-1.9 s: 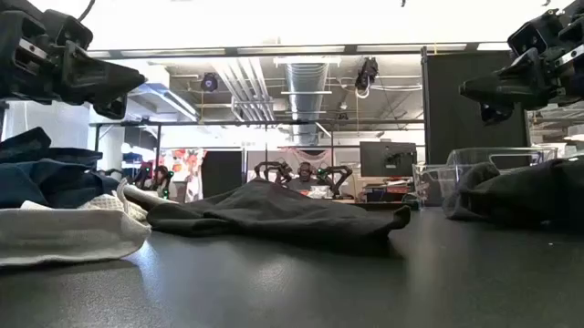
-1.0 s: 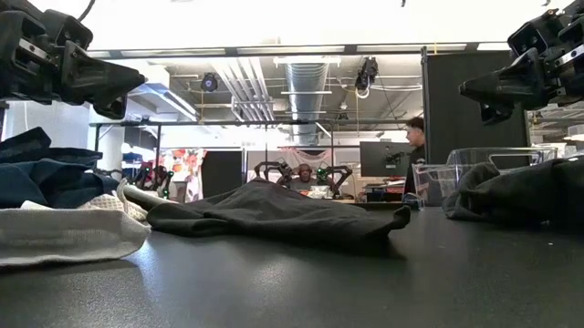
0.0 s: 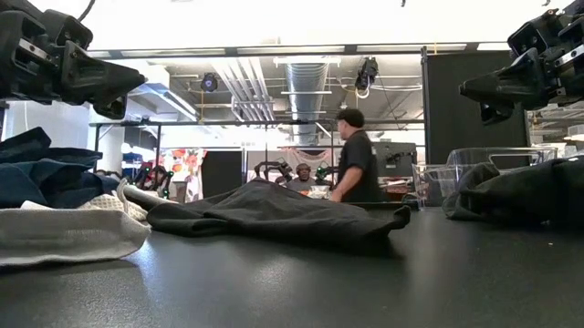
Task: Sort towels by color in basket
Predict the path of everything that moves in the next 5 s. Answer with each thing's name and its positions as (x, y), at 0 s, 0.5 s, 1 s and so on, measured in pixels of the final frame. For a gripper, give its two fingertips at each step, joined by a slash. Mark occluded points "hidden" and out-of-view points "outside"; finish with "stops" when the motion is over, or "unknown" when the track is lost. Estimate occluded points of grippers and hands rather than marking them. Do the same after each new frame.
black towel: (527, 193) (527, 193) (527, 193) (527, 193) (527, 193) (527, 193) (531, 193) (485, 146) (439, 98) (404, 65) (417, 88)
right gripper: (460, 90)/(464, 87) (454, 67)/(457, 65) (449, 44)/(447, 53) outside (582, 108)/(571, 113) (582, 98)/(576, 102) (582, 187)/(557, 175) outside outside outside outside

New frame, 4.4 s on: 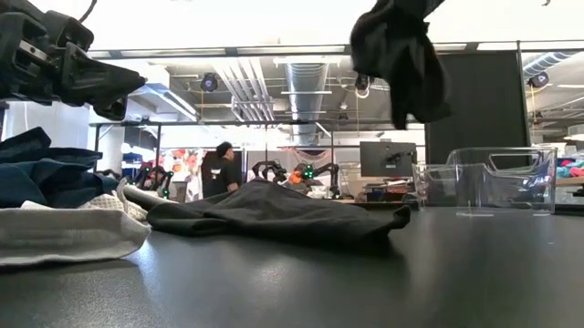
black towel: (401, 60) (415, 84) (428, 107) (441, 130) (464, 145) (461, 154) (458, 161) (478, 171) (483, 181) (484, 190) (482, 190)
right gripper: outside outside outside (424, 95)/(422, 93) (462, 110)/(459, 108) (457, 124)/(453, 122) (448, 136)/(444, 135) (470, 144)/(466, 142) (483, 165)/(478, 163) (492, 186)/(485, 184) (498, 186)/(474, 186)

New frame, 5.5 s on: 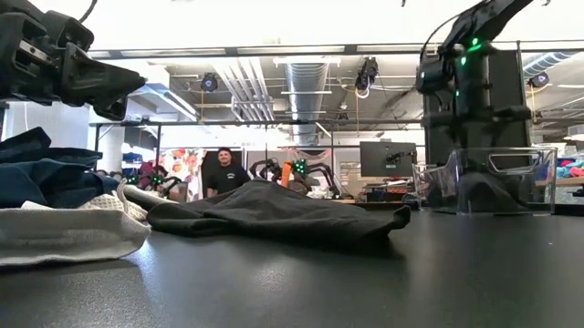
charcoal towel: (277, 214) (277, 214) (277, 214) (277, 214) (302, 214) (337, 180) (407, 124) (476, 86) (503, 107) (491, 126) (480, 146)
right gripper: (499, 168)/(459, 168) (451, 116)/(426, 110) (345, 118)/(328, 100) (261, 176)/(255, 164) (270, 204)/(266, 199) (334, 140)/(331, 138) (403, 73)/(400, 71) (473, 36)/(470, 34) (501, 51)/(497, 50) (478, 86)/(474, 84) (461, 128)/(457, 127)

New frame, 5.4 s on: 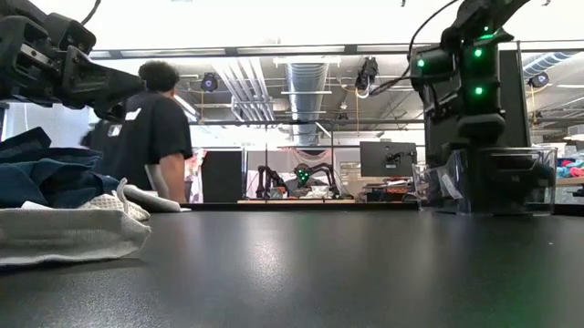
right gripper: (480, 175)/(476, 173) (473, 171)/(469, 169) (467, 167)/(462, 165) (465, 165)/(459, 163) (470, 166)/(464, 165) (474, 167)/(469, 166) (477, 147)/(472, 146) (476, 166)/(471, 165) (480, 188)/(475, 187) (481, 178)/(476, 177) (480, 183)/(475, 182)

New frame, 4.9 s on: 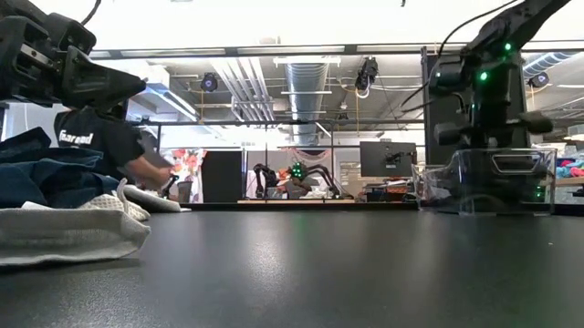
left gripper: (146, 85)/(141, 82) (146, 85)/(141, 82) (146, 85)/(141, 82) (146, 85)/(141, 82) (146, 85)/(141, 82) (146, 85)/(141, 82) (146, 85)/(141, 82) (147, 84)/(141, 81) (143, 54)/(136, 52) (141, 66)/(126, 67) (110, 150)/(96, 147)
right gripper: (481, 178)/(476, 176) (474, 197)/(467, 196) (467, 175)/(451, 172) (469, 149)/(446, 145) (484, 165)/(460, 164) (456, 171)/(448, 170) (449, 160)/(443, 159) (423, 117)/(419, 114) (397, 86)/(393, 81) (399, 61)/(396, 56) (404, 60)/(401, 55)

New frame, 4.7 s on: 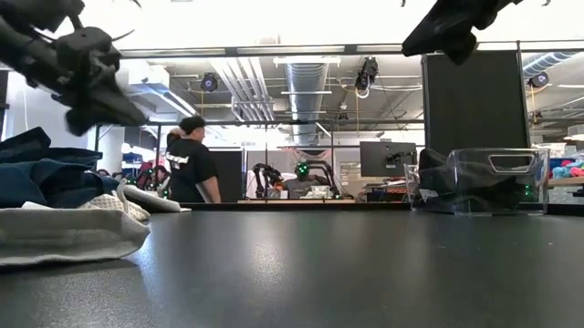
navy blue towel: (47, 175) (47, 176) (41, 179) (40, 144) (47, 102) (51, 137) (64, 141) (87, 92) (151, 87) (244, 111) (318, 129)
cream waffle towel: (82, 208) (82, 208) (79, 206) (87, 178) (94, 156) (85, 189) (89, 196) (83, 185) (78, 181) (74, 183) (71, 184)
left gripper: (146, 121)/(126, 122) (86, 170)/(76, 164) (50, 192)/(47, 186) (59, 143)/(56, 140) (85, 91)/(81, 89) (82, 132)/(78, 130) (87, 142)/(83, 140) outside outside outside (323, 62)/(319, 63)
right gripper: (405, 54)/(401, 48) (404, 64)/(400, 59) (405, 72)/(401, 67) (407, 77)/(403, 71) (409, 78)/(405, 72) (411, 79)/(407, 73) (410, 78)/(407, 73) (410, 78)/(406, 72) (414, 74)/(411, 69) (422, 68)/(418, 64) (428, 64)/(424, 60)

